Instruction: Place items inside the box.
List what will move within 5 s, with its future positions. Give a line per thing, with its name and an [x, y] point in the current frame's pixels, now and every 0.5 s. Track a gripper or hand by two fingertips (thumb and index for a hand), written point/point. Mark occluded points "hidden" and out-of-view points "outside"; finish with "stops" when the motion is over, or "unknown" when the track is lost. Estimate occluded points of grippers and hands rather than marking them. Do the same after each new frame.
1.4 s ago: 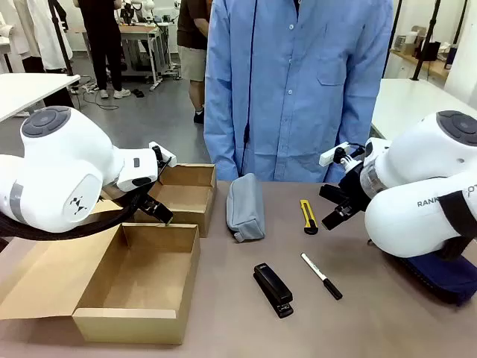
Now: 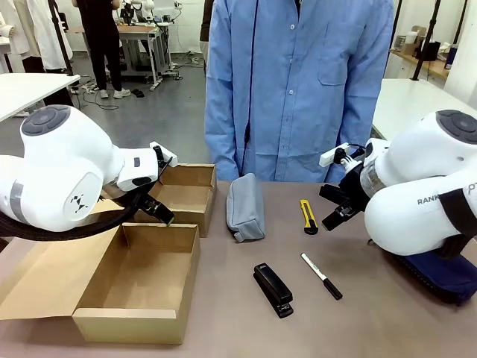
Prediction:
navy blue pencil case: [430, 260] [430, 260] [430, 260] [430, 260] [430, 260] [430, 260] [428, 255] [411, 227] [288, 154] [265, 125] [199, 154]
hand on the left: outside outside outside outside outside outside outside [233, 179]/[226, 186] [279, 114]/[276, 131] [274, 99]/[280, 107] [201, 140]/[192, 141]
hand on the right: outside outside outside outside [324, 183]/[332, 189] [367, 193]/[376, 204] [378, 240]/[422, 253] [389, 208]/[412, 214] [297, 128]/[291, 150] [277, 96]/[273, 119] [305, 148]/[307, 160]
robot's left gripper: [172, 221]/[147, 205] [148, 187]/[132, 175] outside outside outside stops
robot's right gripper: [349, 208]/[324, 224] [387, 187]/[358, 189] outside outside outside outside outside outside outside outside [352, 227]/[319, 219]

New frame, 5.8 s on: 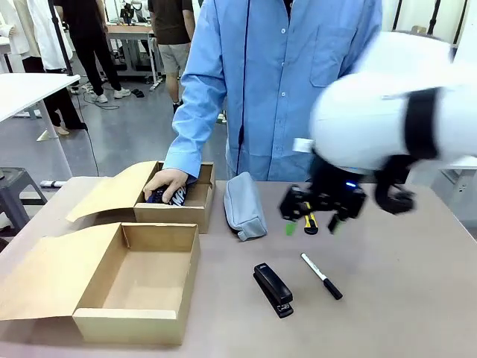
light grey pencil case: [245, 207] [245, 207] [245, 207] [245, 207] [245, 207] [245, 207] [245, 208] [245, 210] [245, 212] [262, 239] [294, 263]
black stapler: hidden hidden [340, 198] [340, 198] [340, 198] [340, 198] [340, 198] [340, 190] [340, 177] hidden hidden
hand on the left: [165, 201]/[146, 196] outside outside outside outside outside outside outside outside outside [275, 130]/[266, 148]
hand on the right: outside outside outside [309, 182]/[315, 186] outside outside [327, 172]/[332, 181] [334, 173]/[338, 183] [346, 175]/[347, 188] [337, 164]/[338, 179] outside
robot's right gripper: [330, 231]/[289, 230] [277, 203]/[242, 203] [262, 201]/[230, 200] [258, 200]/[226, 199] [256, 199]/[226, 198] [260, 212]/[231, 210] [254, 214]/[233, 213] [248, 214]/[234, 214] [241, 215]/[237, 215] [245, 232]/[240, 233] [302, 255]/[296, 253]

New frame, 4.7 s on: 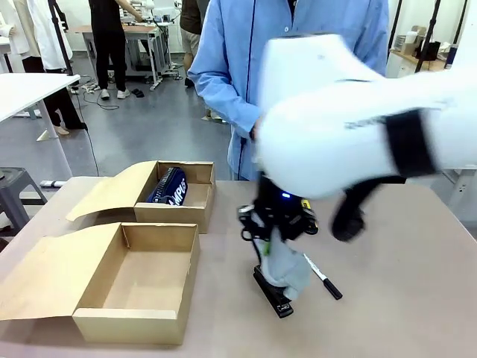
light grey pencil case: [281, 258] [303, 266] [266, 253] [164, 269] [138, 275] [136, 276] [133, 278] [133, 278] [133, 277] [132, 273] [134, 270]
black stapler: hidden [266, 141] [205, 168] hidden hidden hidden hidden hidden hidden hidden hidden
hand on the left: [272, 128]/[270, 142] [276, 131]/[263, 152] [217, 161]/[194, 170] outside outside outside outside outside outside outside outside
hand on the right: outside [306, 144]/[299, 157] outside outside outside outside outside outside outside outside [304, 211]/[313, 219]
robot's right gripper: [268, 249]/[262, 249] [299, 259]/[294, 257] [269, 250]/[264, 248] [163, 257]/[157, 254] [134, 266]/[128, 263] [142, 263]/[136, 261] [132, 273]/[127, 271] [132, 277]/[127, 275] [134, 279]/[123, 274] [146, 288]/[111, 275] [144, 280]/[104, 266]

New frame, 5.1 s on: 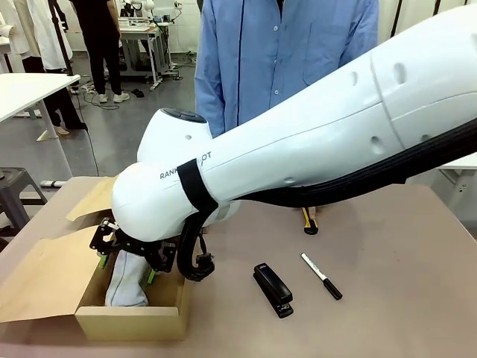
yellow utility knife: [309, 217] [313, 214] [301, 190] [261, 177] [208, 180] [205, 193] [207, 197] stops
hand on the left: outside outside [252, 160]/[250, 168] [234, 165]/[230, 172] [204, 174]/[196, 179] [220, 173]/[215, 181] [238, 167]/[235, 174] [225, 179]/[220, 184] outside outside outside
hand on the right: [304, 211]/[313, 219] [305, 202]/[315, 211] [296, 185]/[303, 192] [296, 177]/[301, 182] [305, 179]/[311, 184] outside outside outside outside outside [296, 177]/[300, 185]
robot's right gripper: [146, 280]/[103, 265] [174, 275]/[121, 265] [310, 237]/[263, 215] [327, 244]/[282, 221] [387, 247]/[344, 219] outside outside outside outside [471, 232]/[444, 193] [458, 241]/[413, 215]

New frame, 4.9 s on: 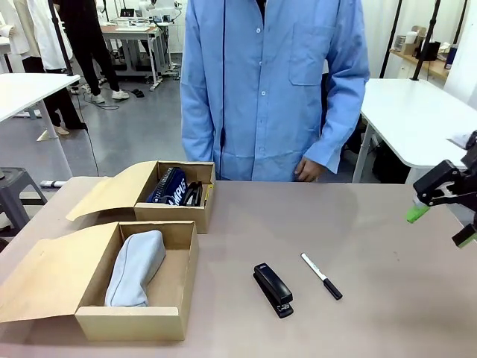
white marker with black cap: [322, 277] [322, 277] [322, 277] [326, 260] [311, 217] [282, 165] [251, 144] [198, 149] [184, 178] [183, 191] [183, 193]
hand on the left: outside outside outside outside outside [264, 139]/[268, 163] [245, 138]/[252, 154] [195, 142]/[201, 153] [186, 177]/[176, 183] [193, 176]/[170, 183] [232, 142]/[231, 149]
hand on the right: [296, 173]/[300, 180] [298, 195]/[301, 208] [300, 241]/[314, 263] [309, 248]/[321, 271] [302, 211]/[306, 227] [280, 161]/[277, 172] outside outside outside outside outside
robot's right gripper: [455, 242]/[410, 218] [432, 242]/[386, 226] [459, 227]/[409, 211] outside/[468, 211] outside/[456, 214] [437, 244]/[388, 228] [324, 258]/[279, 257] [300, 262]/[257, 263] [296, 271]/[255, 267] [295, 280]/[255, 277] [288, 283]/[255, 299]

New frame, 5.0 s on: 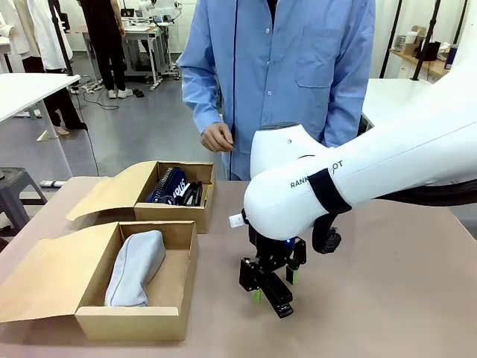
black stapler: [274, 290] [274, 290] [274, 290] [276, 290] [276, 282] [274, 268] [266, 253] [275, 243] [353, 259] [371, 266] [346, 271]
cardboard box with hinged lid: [158, 196] [158, 196] [158, 196] [158, 196] [158, 196] [158, 196] [155, 192] [170, 184] [175, 190] [175, 195] [175, 195]
hand on the left: [232, 142]/[231, 149] outside outside outside outside [157, 161]/[148, 163] [142, 138]/[141, 154] [167, 118]/[157, 134] [198, 144]/[190, 149] [208, 166]/[200, 167] outside
hand on the right: outside outside outside outside outside [160, 160]/[153, 172] [123, 170]/[118, 195] [155, 151]/[137, 170] [195, 177]/[191, 189] [202, 196]/[207, 203] [251, 176]/[256, 181]
robot's right gripper: [288, 283]/[255, 299] [291, 280]/[257, 294] [282, 295]/[263, 304] [281, 291]/[263, 300] [278, 289]/[265, 294] [277, 263]/[257, 264] [275, 260]/[255, 259] [261, 244]/[242, 239] [360, 266]/[341, 260] [371, 266]/[351, 259] [360, 279]/[340, 274]

